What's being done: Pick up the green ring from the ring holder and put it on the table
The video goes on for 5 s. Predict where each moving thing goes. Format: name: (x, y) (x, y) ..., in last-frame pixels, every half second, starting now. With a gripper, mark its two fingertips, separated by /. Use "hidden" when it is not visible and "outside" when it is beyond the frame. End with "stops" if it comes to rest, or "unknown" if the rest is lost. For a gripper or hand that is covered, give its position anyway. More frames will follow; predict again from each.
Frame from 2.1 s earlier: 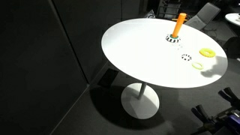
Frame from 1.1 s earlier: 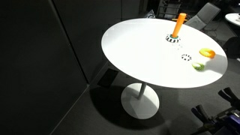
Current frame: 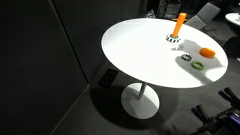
gripper: (227, 4)/(211, 2) (217, 10)/(201, 10) (216, 10)/(200, 10) (206, 19)/(191, 18) (197, 27)/(183, 25) (193, 29)/(180, 29) (190, 32)/(178, 32) (187, 34)/(175, 34) (185, 36)/(173, 35) (183, 36)/(172, 36) (182, 37)/(170, 37)

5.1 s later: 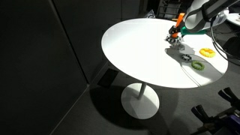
dark green ring: (174, 37) (174, 37) (175, 36) (178, 32) (186, 27) (195, 24) (203, 19) (206, 12) (203, 16) (203, 26) (212, 68)
orange ring holder with striped base: (177, 30) (177, 30) (177, 30) (178, 29) (183, 32) (189, 36) (193, 38) stops
gripper: (181, 37)/(170, 37) (178, 36)/(170, 36) (178, 36)/(170, 35) (182, 32)/(174, 31) (190, 29)/(181, 28) (200, 25)/(190, 25) (208, 21)/(198, 21) (212, 12)/(201, 10) (205, 17)/(196, 15) (207, 26)/(198, 25) (216, 28)/(203, 28)

